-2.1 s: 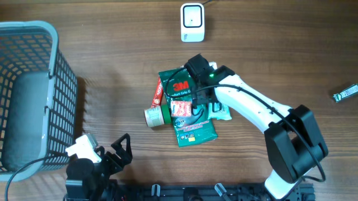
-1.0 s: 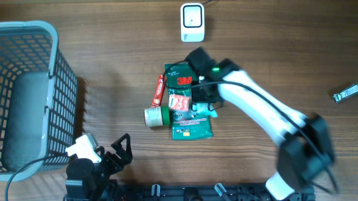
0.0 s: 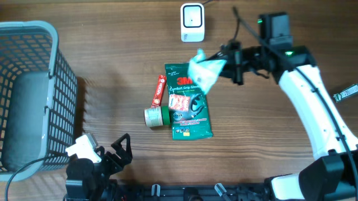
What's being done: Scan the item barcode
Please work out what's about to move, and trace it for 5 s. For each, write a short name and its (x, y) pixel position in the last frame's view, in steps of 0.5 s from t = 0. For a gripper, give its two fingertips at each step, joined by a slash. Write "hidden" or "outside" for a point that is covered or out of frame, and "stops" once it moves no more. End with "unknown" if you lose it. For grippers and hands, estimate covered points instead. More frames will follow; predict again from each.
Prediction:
light teal wipes pack: (205, 71) (224, 65) (224, 66) (220, 61) (217, 55) (203, 33) (193, 6) (199, 6) hidden hidden hidden
right gripper: (205, 60)/(207, 63) (217, 52)/(219, 55) (216, 55)/(218, 57) (214, 53)/(216, 56) (212, 52)/(214, 55) (200, 33)/(202, 37) (192, 11)/(194, 14) (200, 14)/(203, 18) (215, 33)/(227, 43) (230, 53)/(250, 67) (214, 79)/(237, 91)

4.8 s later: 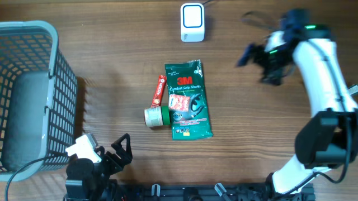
small red and white packet: (179, 103) (179, 103) (179, 103) (179, 103) (194, 106) (209, 108) hidden (215, 109) (215, 105) stops
right gripper: (239, 64)/(264, 82) (177, 100)/(197, 104) (179, 105)/(194, 106) (169, 95)/(189, 99) (181, 103)/(198, 105) (192, 110)/(208, 111) (211, 115)/(222, 116) (215, 112)/(225, 118) (221, 94)/(231, 104) (223, 92)/(233, 106) (222, 96)/(229, 107)

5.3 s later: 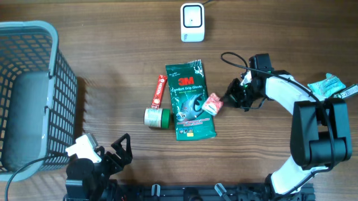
small red and white packet: (213, 104) (200, 96) (198, 82) (196, 75) (197, 90) hidden hidden hidden (308, 82) stops
right gripper: (220, 99)/(224, 102) (204, 85)/(205, 88) (202, 70)/(203, 73) (200, 63)/(202, 66) (203, 72)/(205, 74) (204, 30)/(207, 33) (193, 22)/(199, 25) (221, 28)/(236, 37) (248, 34)/(273, 48) (209, 64)/(233, 72) (177, 101)/(197, 100)

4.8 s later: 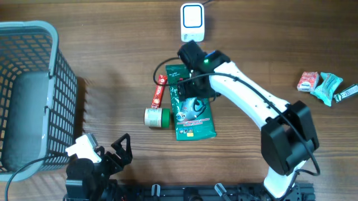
green 3M gloves pack: (190, 100) (190, 100) (191, 100) (169, 100) (171, 83) (186, 78) (198, 89) (207, 85) (220, 66) (233, 48) (224, 29)
right gripper: (181, 98)/(202, 98) (170, 106)/(189, 103) (173, 106)/(187, 103) (166, 94)/(171, 95) (173, 70)/(176, 73) (182, 65)/(184, 68) (189, 80)/(191, 83) (199, 79)/(201, 82) (214, 64)/(216, 67) (228, 49)/(231, 52) (221, 30)/(224, 34)

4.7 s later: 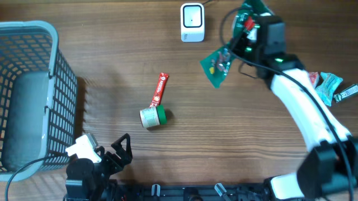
green 3M gloves pack: (238, 40) (215, 21) (234, 20) (316, 49) (323, 57) stops
red Nescafe stick sachet: (159, 90) (159, 90) (159, 90) (159, 90) (159, 90) (159, 90) (159, 91) (161, 91) (170, 90) (179, 88) (187, 88)
right gripper: (234, 43)/(237, 46) (212, 22)/(215, 25) (230, 16)/(234, 20) (314, 35)/(320, 45) (307, 37)/(325, 63) (207, 46)/(233, 60) (156, 83)/(174, 87) (156, 91)/(166, 93) (166, 88)/(173, 90) (176, 85)/(181, 87) (186, 83)/(188, 86)

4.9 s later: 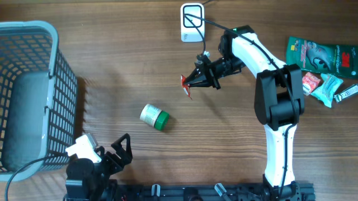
red Nescafe stick sachet: (186, 87) (194, 89) (203, 92) (207, 93) (193, 87) (191, 86) (193, 64) (196, 38) (198, 17) (223, 43) (276, 61)
right gripper: (185, 83)/(186, 85) (193, 84)/(194, 87) (201, 86)/(203, 89) (205, 87)/(207, 89) (192, 81)/(193, 84) (194, 78)/(197, 80) (197, 58)/(199, 60) (199, 34)/(201, 37) (201, 15)/(202, 18) (227, 38)/(231, 42) (269, 53)/(281, 60)

